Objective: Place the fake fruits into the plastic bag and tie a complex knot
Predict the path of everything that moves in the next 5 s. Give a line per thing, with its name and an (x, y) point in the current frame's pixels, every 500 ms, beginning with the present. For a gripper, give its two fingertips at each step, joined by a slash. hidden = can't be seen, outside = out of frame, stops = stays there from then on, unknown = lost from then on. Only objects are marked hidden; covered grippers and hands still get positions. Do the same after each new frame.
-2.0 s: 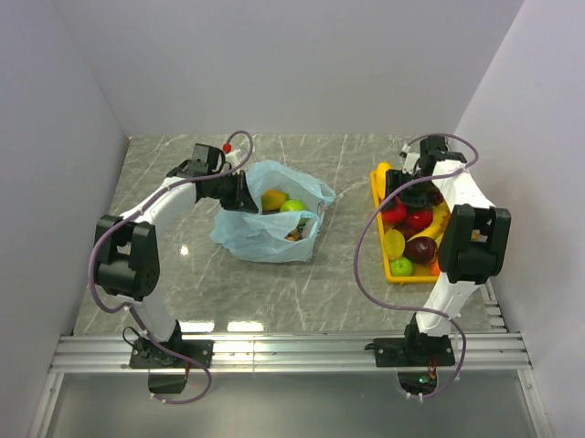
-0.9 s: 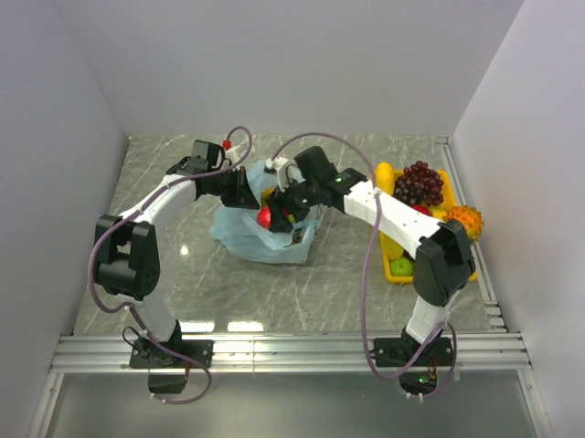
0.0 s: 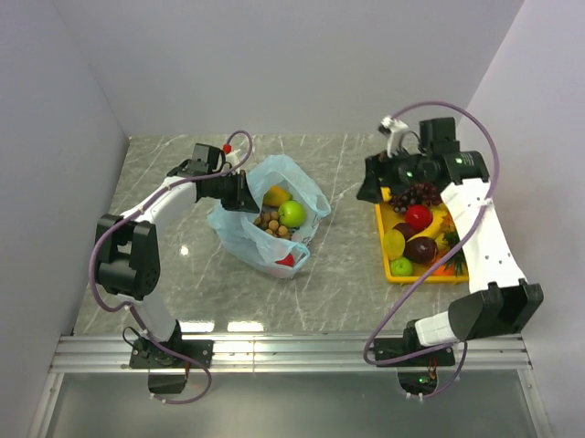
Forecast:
red apple: (284, 260) (284, 261) (284, 262) (284, 262) (285, 262) (291, 254) (290, 250) (289, 249) (287, 254) (283, 256) (277, 255)
yellow starfruit: (394, 244) (394, 244) (394, 244) (395, 242) (367, 200) (298, 200) (272, 197) (272, 204) (272, 208) (269, 208) (285, 217)
yellow-orange mango: (276, 196) (277, 197) (277, 197) (277, 197) (277, 197) (274, 194) hidden (261, 200) (261, 200) hidden hidden
brown longan bunch: (273, 225) (273, 227) (273, 227) (273, 227) (273, 226) (272, 216) hidden hidden (258, 217) stops
robot's left gripper: (259, 210)/(259, 210) (259, 213)/(259, 213) (259, 213)/(259, 213) (259, 214)/(259, 214) (260, 214)/(260, 214) (264, 199)/(264, 199) (262, 200)/(262, 200) (258, 198)/(258, 198) (256, 206)/(256, 206) (255, 204)/(255, 204) (246, 199)/(246, 199)
robot's right gripper: (357, 196)/(377, 185) (386, 238)/(410, 230) (383, 246)/(407, 240) (382, 245)/(400, 243) (358, 211)/(371, 202) (286, 213)/(297, 199) (255, 198)/(271, 187) (264, 201)/(283, 188) (287, 204)/(304, 194) (283, 206)/(283, 206) (290, 191)/(290, 191)

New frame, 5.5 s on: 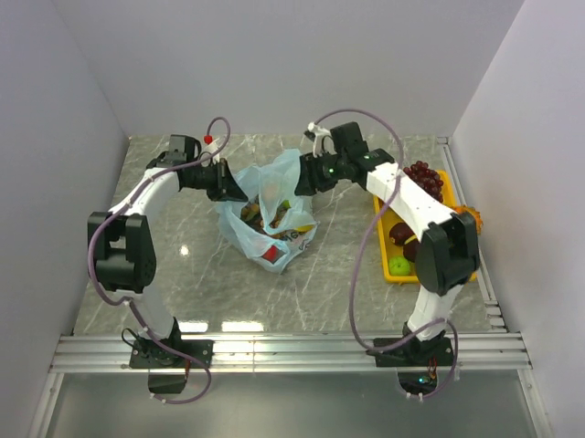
robot's right gripper: (294, 194)/(304, 189) (291, 198)/(310, 181) (428, 199)/(462, 197) (450, 226)/(483, 236) (437, 248)/(468, 258) (436, 249)/(467, 258) (443, 240)/(477, 246) (437, 251)/(470, 256) (441, 242)/(474, 245) (445, 241)/(477, 243) (441, 244)/(463, 246)

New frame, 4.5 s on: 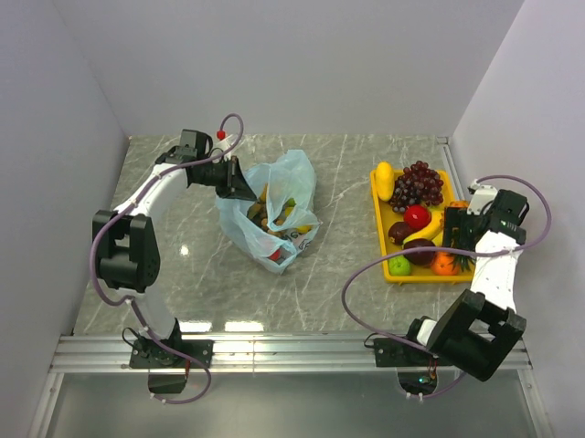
light blue plastic bag: (271, 211) (271, 211) (271, 211) (271, 211) (271, 211) (270, 210) (271, 207) (277, 200) (275, 199) stops
red apple: (272, 253) (273, 253) (273, 253) (273, 253) (274, 251) (276, 248) (283, 244) (305, 232) (318, 227) (309, 212) (306, 208)
orange toy pineapple: (461, 231) (457, 230) (429, 210) (401, 190) (313, 188) (287, 202) (306, 208) (288, 198) (286, 207) (269, 163) (265, 174)
green apple: (289, 209) (291, 209) (291, 209) (291, 209) hidden hidden hidden hidden hidden (276, 187) (279, 184)
yellow-orange mango: (265, 195) (267, 194) (267, 194) (267, 194) hidden (269, 192) (270, 193) hidden (272, 183) hidden hidden
brown longan bunch: (262, 220) (264, 220) (264, 220) (264, 220) (265, 217) (264, 212) (270, 211) (269, 207) (267, 204) hidden hidden
robot's left gripper: (257, 198)/(257, 198) (259, 199)/(259, 199) (259, 199)/(259, 199) (259, 199)/(259, 199) (260, 198)/(260, 198) (256, 192)/(256, 192) (257, 192)/(257, 192) (263, 193)/(263, 193) (264, 191)/(264, 191) (264, 193)/(264, 193) (250, 188)/(251, 187)
robot's right gripper: (445, 241)/(477, 243) (441, 244)/(463, 246) (456, 242)/(457, 242) (434, 212)/(439, 211) (317, 201)/(320, 197) (294, 224)/(296, 221) (331, 219)/(334, 215) (308, 221)/(310, 217) (299, 223)/(302, 220) (269, 187)/(273, 187) (258, 193)/(273, 190)

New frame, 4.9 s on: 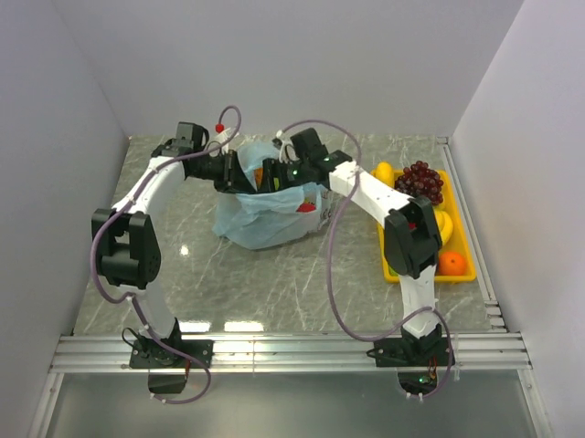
light blue plastic bag: (272, 198) (270, 198) (269, 203) (269, 215) (270, 223) (268, 221) (266, 218) (268, 208) (263, 211) (259, 220) (258, 224)
red apple: (306, 208) (306, 210) (303, 221) (281, 246) (254, 264) hidden hidden (276, 220) hidden (276, 259) (276, 260)
yellow starfruit: hidden hidden hidden hidden (278, 240) (281, 241) (283, 242) (290, 233) hidden (280, 245) hidden
orange toy pineapple: (265, 173) (265, 178) (266, 185) (270, 197) (271, 205) (270, 205) (272, 205) (273, 202) (268, 207) (263, 214) (258, 215)
green apple: (279, 184) (281, 183) (286, 189) (292, 200) hidden hidden hidden hidden (294, 222) hidden hidden
robot's left gripper: (255, 192)/(256, 192) (244, 183)/(247, 184) (252, 179)/(259, 187) (234, 163)/(248, 180) (257, 227)/(257, 261) (277, 257)/(266, 290) (271, 264)/(270, 269) (258, 214)/(258, 214) (241, 191)/(241, 191) (252, 208)/(252, 208) (242, 205)/(242, 205)
robot's right gripper: (256, 201)/(272, 201) (302, 175)/(315, 166) (303, 192)/(303, 192) (290, 220)/(290, 220) (288, 223)/(288, 223) (288, 224)/(288, 224) (290, 228)/(290, 228) (303, 226)/(303, 226) (310, 204)/(310, 204) (324, 193)/(333, 188) (288, 209)/(291, 180)

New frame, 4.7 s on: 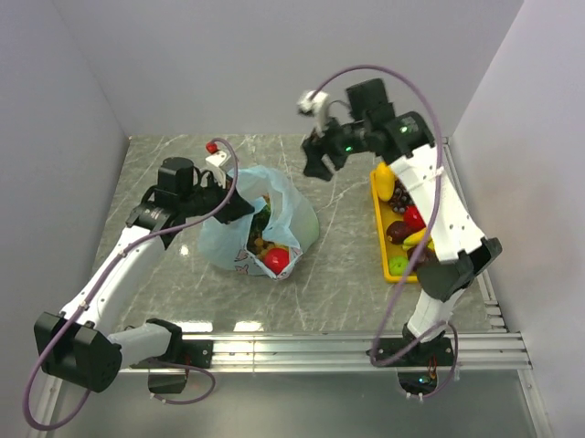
light blue plastic bag: (259, 223) (257, 226) (255, 229) (260, 223) (288, 194) (285, 237) (283, 236) (282, 237) (284, 232) (286, 196) (279, 226)
orange toy pineapple: (261, 215) (256, 215) (251, 215) hidden hidden hidden (276, 229) (277, 229) (275, 227) hidden (278, 218)
robot's left gripper: (253, 208)/(253, 208) (237, 211)/(237, 211) (231, 208)/(231, 208) (227, 201)/(227, 201) (205, 162)/(205, 162) (208, 230)/(208, 230) (211, 207)/(211, 207) (213, 211)/(213, 211) (211, 207)/(211, 207) (193, 181)/(193, 181) (194, 193)/(198, 194)
robot's right gripper: (305, 173)/(316, 153) (281, 248)/(277, 219) (275, 258)/(267, 231) (272, 202)/(272, 202) (361, 127)/(361, 127) (342, 186)/(342, 186) (337, 145)/(354, 137) (319, 174)/(333, 153) (326, 173)/(326, 173) (366, 144)/(366, 144) (345, 175)/(345, 175)

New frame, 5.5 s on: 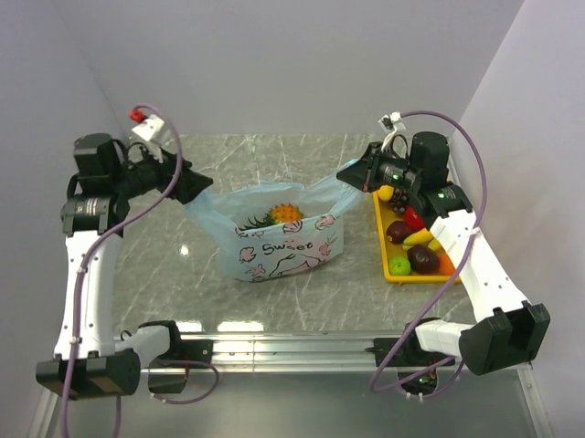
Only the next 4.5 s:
light blue plastic bag: (276, 227) (275, 224) (265, 212) (274, 229) (274, 228) (278, 229) (279, 232) (279, 230) stops
robot's left gripper: (192, 164)/(212, 179) (200, 193)/(208, 197) (177, 150)/(177, 150) (199, 148)/(222, 174) (273, 170)/(285, 191) (282, 197)/(282, 197) (279, 196)/(283, 204) (290, 193)/(297, 226) (282, 184)/(291, 216) (284, 177)/(293, 210)
robot's right gripper: (337, 174)/(337, 174) (337, 171)/(337, 171) (343, 155)/(343, 155) (333, 172)/(333, 172) (338, 170)/(338, 170) (340, 168)/(340, 168) (325, 166)/(325, 166) (325, 162)/(325, 162) (331, 174)/(331, 174) (330, 199)/(330, 199)

